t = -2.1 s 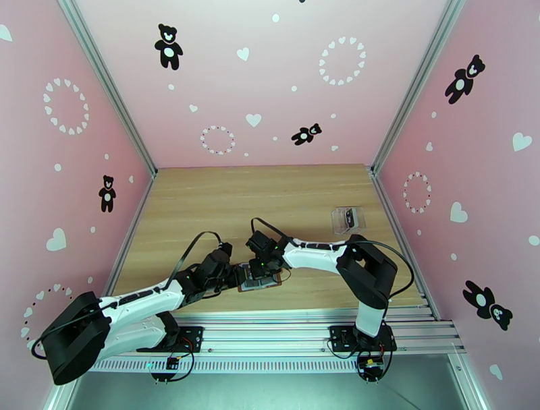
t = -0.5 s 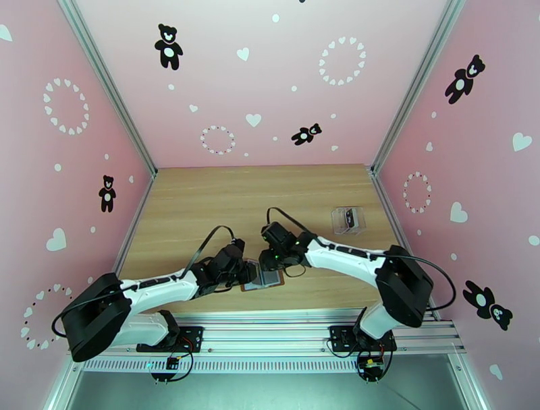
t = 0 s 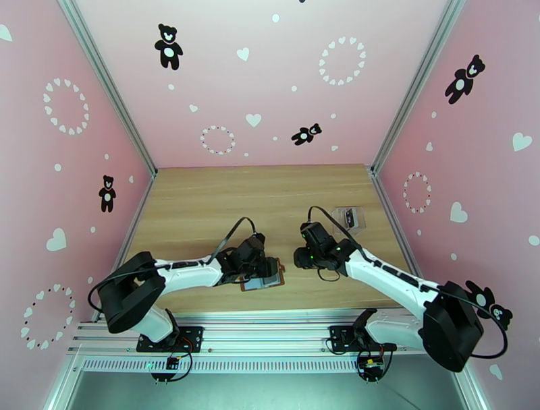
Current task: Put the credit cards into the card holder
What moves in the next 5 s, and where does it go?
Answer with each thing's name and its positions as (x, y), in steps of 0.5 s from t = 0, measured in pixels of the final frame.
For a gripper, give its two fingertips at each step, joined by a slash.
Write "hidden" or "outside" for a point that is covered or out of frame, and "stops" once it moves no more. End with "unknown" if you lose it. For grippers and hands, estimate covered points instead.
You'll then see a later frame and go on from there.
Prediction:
black credit card: hidden hidden hidden hidden hidden hidden (358, 221) (316, 218) (282, 231) (256, 249) (242, 260)
left gripper: (276, 267)/(276, 270) (266, 260)/(266, 264) (232, 269)/(232, 273) (229, 272)/(229, 275) (230, 272)/(230, 276) (231, 272)/(231, 276) (231, 272)/(231, 275) (238, 270)/(238, 273) (240, 267)/(240, 270) (240, 263)/(240, 267) (239, 263)/(239, 265)
right gripper: (295, 257)/(295, 262) (305, 251)/(306, 256) (337, 221)/(346, 223) (346, 221)/(353, 221) (348, 222)/(353, 222) (352, 221)/(355, 221) (357, 219)/(359, 219) (318, 217)/(318, 218) (287, 232)/(287, 233) (262, 252)/(262, 254) (249, 264)/(249, 266)

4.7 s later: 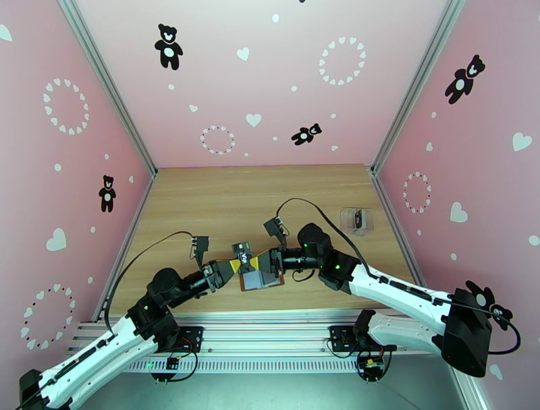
black credit card: (243, 257) (240, 262) (242, 267) (242, 269) (241, 269) (256, 269) (267, 271) stops
left gripper: (240, 262)/(240, 265) (238, 265)/(238, 266) (239, 269)/(239, 270) (239, 270)/(239, 271) (236, 268)/(236, 272) (231, 269)/(231, 273) (240, 278)/(240, 280) (246, 275)/(246, 278) stops
right gripper: (251, 262)/(251, 263) (247, 267)/(248, 269) (249, 267)/(251, 272) (248, 267)/(250, 272) (246, 269)/(246, 271) (261, 268)/(261, 270) (272, 267)/(272, 269) stops

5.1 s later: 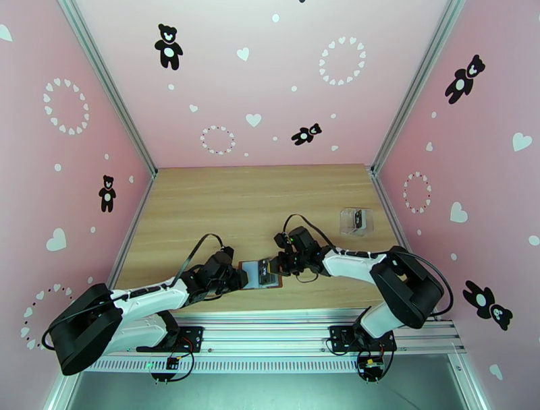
black credit card: (267, 272) (266, 272) (265, 272) (264, 273) (262, 273) (261, 273) (258, 274) (252, 274) stops
right gripper: (268, 267)/(268, 269) (267, 268)/(267, 270) (266, 269)/(266, 271) (264, 269)/(264, 271) (262, 269)/(262, 271) (261, 267)/(261, 270) (255, 269)/(255, 272) (249, 270)/(249, 272) (248, 269)/(248, 271) stops

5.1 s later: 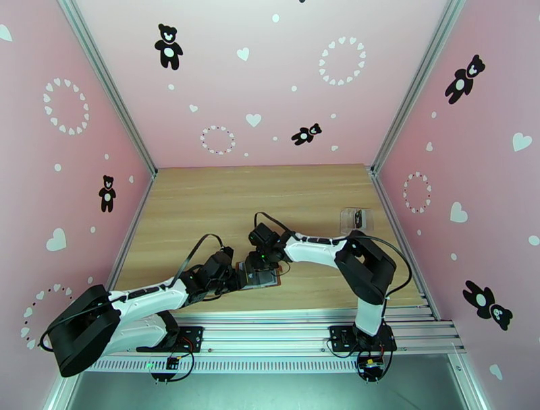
brown leather card holder: (258, 274) (258, 274) (258, 274) (258, 274) (258, 274) (259, 274) (260, 273) (263, 272) (267, 271) (274, 271) (283, 271)
left gripper: (246, 278)/(246, 280) (244, 274)/(243, 278) (240, 275)/(239, 280) (238, 277)/(237, 281) (238, 277)/(237, 281) (238, 277)/(238, 281) (243, 276)/(242, 280) (251, 272)/(249, 276) (259, 270)/(258, 273) (272, 273)/(270, 275) (285, 276)/(283, 278)
right gripper: (246, 266)/(246, 268) (258, 257)/(258, 261) (265, 266)/(266, 268) (265, 270)/(267, 271) (266, 270)/(268, 272) (273, 269)/(274, 272) (276, 269)/(277, 272) (274, 269)/(275, 272) (272, 270)/(273, 273) (279, 270)/(280, 274) (289, 268)/(291, 272)

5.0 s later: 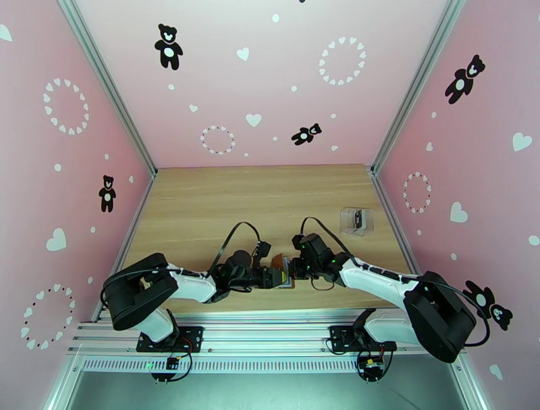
left gripper: (285, 276)/(283, 278) (289, 269)/(288, 272) (290, 271)/(288, 274) (284, 273)/(283, 276) (279, 275)/(278, 277) (276, 275)/(275, 277) (276, 274)/(275, 277) (276, 274)/(276, 277) (273, 275)/(273, 278) (267, 278)/(267, 280) (268, 277)/(268, 279)
right gripper: (289, 268)/(291, 272) (294, 268)/(295, 272) (294, 266)/(295, 271) (288, 266)/(290, 271) (285, 267)/(287, 272) (285, 266)/(287, 270) (282, 266)/(283, 269) stops

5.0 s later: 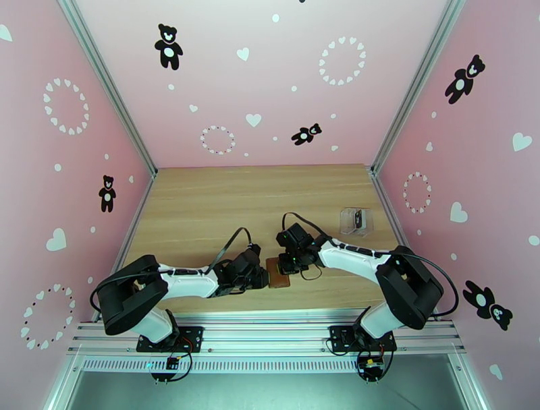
left gripper: (268, 277)/(268, 279) (269, 276)/(269, 278) (269, 276)/(269, 278) (269, 276)/(269, 278) (269, 276)/(269, 278) (269, 276)/(269, 278) (269, 275)/(269, 278) (269, 274)/(269, 277) (237, 265)/(248, 265) (158, 245)/(195, 237) (154, 246)/(189, 238)
right gripper: (278, 267)/(279, 269) (278, 267)/(279, 269) (279, 266)/(280, 269) (278, 267)/(279, 269) (277, 267)/(278, 269) (276, 267)/(277, 269) (276, 265)/(277, 268) (276, 263)/(277, 267) (287, 253)/(296, 255) (314, 232)/(343, 228) (332, 233)/(367, 229)

